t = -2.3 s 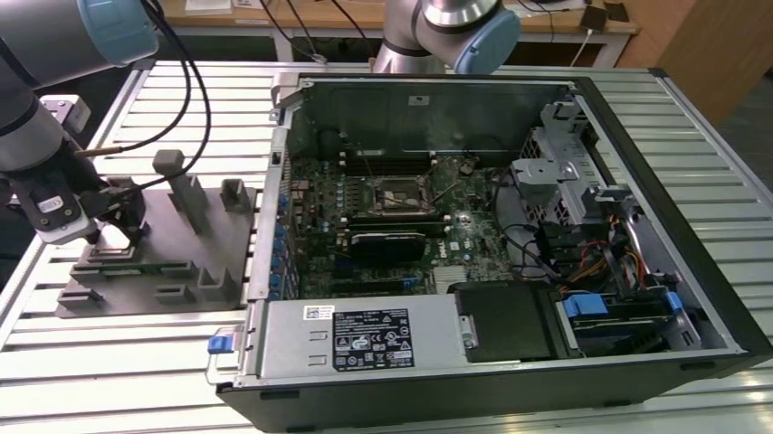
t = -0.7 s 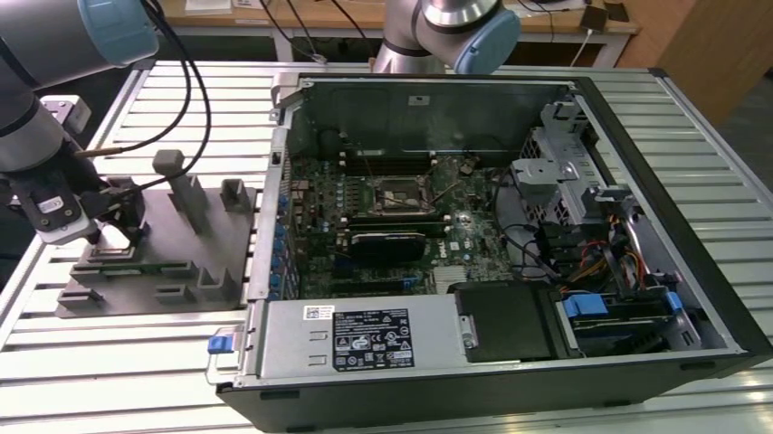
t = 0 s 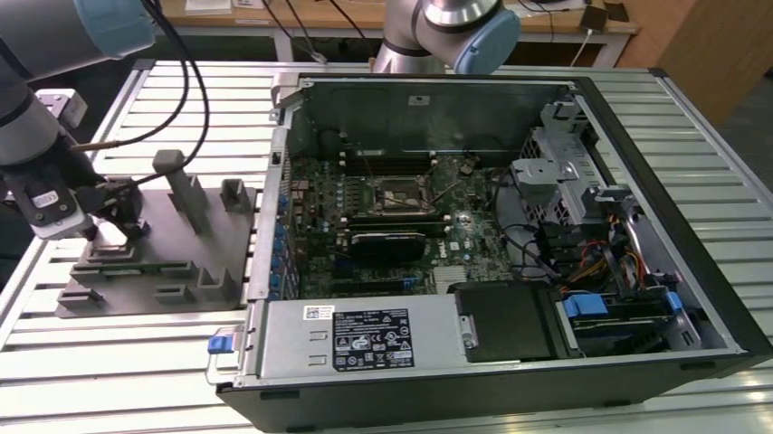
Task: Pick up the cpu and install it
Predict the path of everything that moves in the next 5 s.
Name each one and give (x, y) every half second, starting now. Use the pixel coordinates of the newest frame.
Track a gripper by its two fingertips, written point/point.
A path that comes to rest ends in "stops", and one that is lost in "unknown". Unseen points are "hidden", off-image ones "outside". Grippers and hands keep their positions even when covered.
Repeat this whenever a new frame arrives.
silver square CPU: (112, 239) (106, 232) (99, 225) (94, 218) (88, 211) (83, 204) (77, 196) (71, 188) (63, 178) (55, 169) (47, 160)
gripper: (139, 239)/(106, 241) (135, 234)/(101, 235) (130, 227)/(95, 229) (125, 220)/(89, 221) (120, 213)/(84, 215) (116, 207)/(79, 209) (112, 201)/(74, 202) (106, 193)/(68, 195) (101, 185)/(61, 187) (94, 176)/(53, 177) (87, 166)/(45, 168)

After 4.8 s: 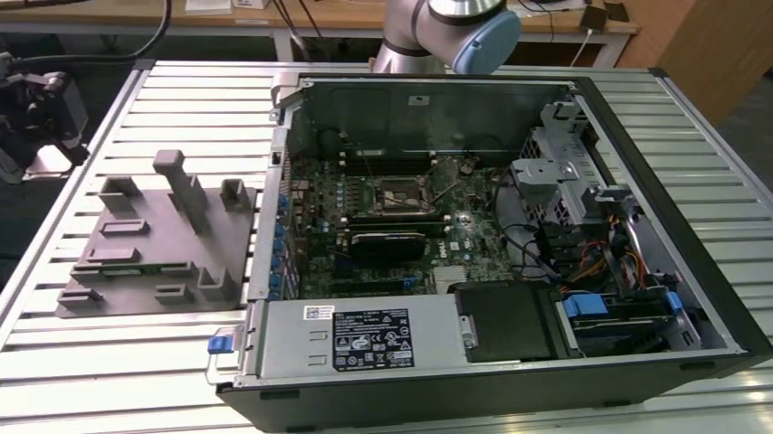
silver square CPU: (50, 163) (44, 155) (37, 147) (31, 139) (44, 137) (62, 137) (80, 136) (101, 136) (124, 135) (147, 134) (170, 134)
gripper: (90, 170)/(49, 172) (77, 152)/(34, 154) (73, 145)/(29, 147) (73, 145)/(29, 147) (82, 145)/(38, 147) (97, 145)/(53, 147) (117, 145)/(73, 147) (137, 145)/(94, 147) (160, 144)/(117, 146) (181, 144)/(139, 146) (203, 144)/(161, 146)

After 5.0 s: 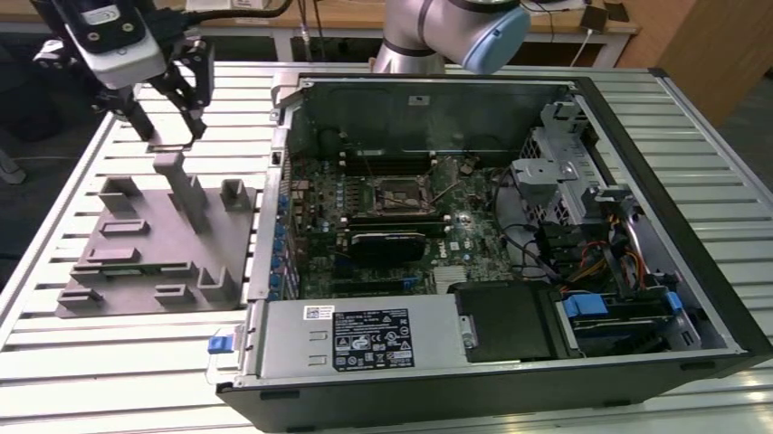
silver square CPU: (170, 134) (190, 134) (210, 134) (231, 134) (252, 134) (274, 134) (292, 134) (306, 134) (320, 134) (338, 134) (355, 134)
gripper: (203, 144)/(161, 146) (222, 144)/(180, 146) (240, 144)/(198, 145) (259, 143)/(218, 145) (280, 143)/(239, 145) (300, 143)/(259, 145) (317, 143)/(277, 145) (330, 143)/(290, 144) (343, 143)/(303, 144) (361, 143)/(322, 145) (375, 143)/(336, 145)

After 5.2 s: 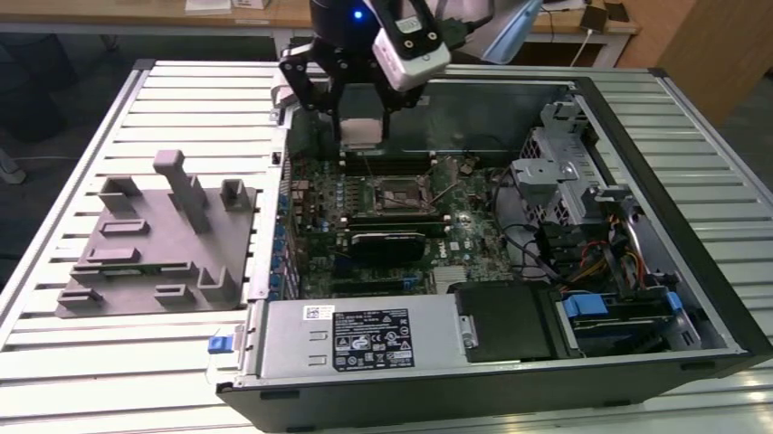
silver square CPU: (361, 134) (376, 135) (387, 135) (395, 136) (398, 137) (401, 139) (405, 143) (408, 147) (412, 151) (415, 155) (418, 158)
gripper: (382, 143)/(343, 144) (397, 144)/(358, 145) (407, 145)/(369, 146) (413, 145)/(376, 145) (416, 143)/(379, 144) (418, 145)/(382, 145) (420, 148)/(385, 148) (422, 152)/(388, 153) (431, 157)/(397, 157) (434, 162)/(400, 162) (433, 165)/(400, 165)

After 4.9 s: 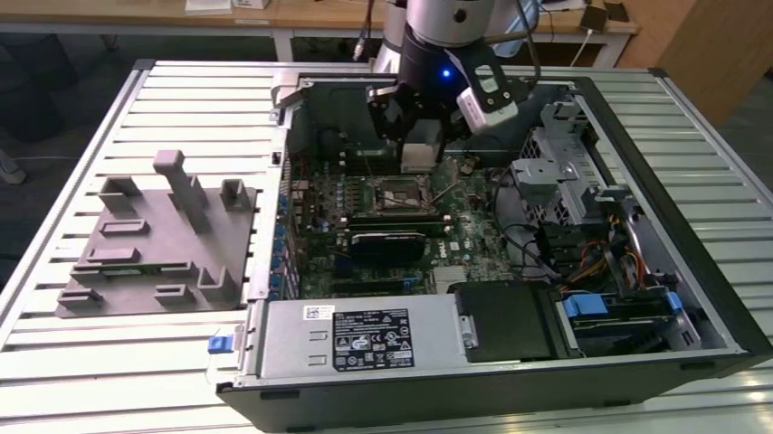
silver square CPU: (418, 158) (417, 160) (416, 162) (415, 164) (415, 166) (414, 169) (413, 171) (412, 173) stops
gripper: (433, 164)/(400, 164) (432, 167)/(399, 167) (431, 169)/(399, 169) (430, 171)/(398, 171) (429, 174)/(398, 174) (429, 176)/(398, 176) (428, 179)/(397, 179) (427, 180)/(396, 180) (423, 178)/(392, 178) stops

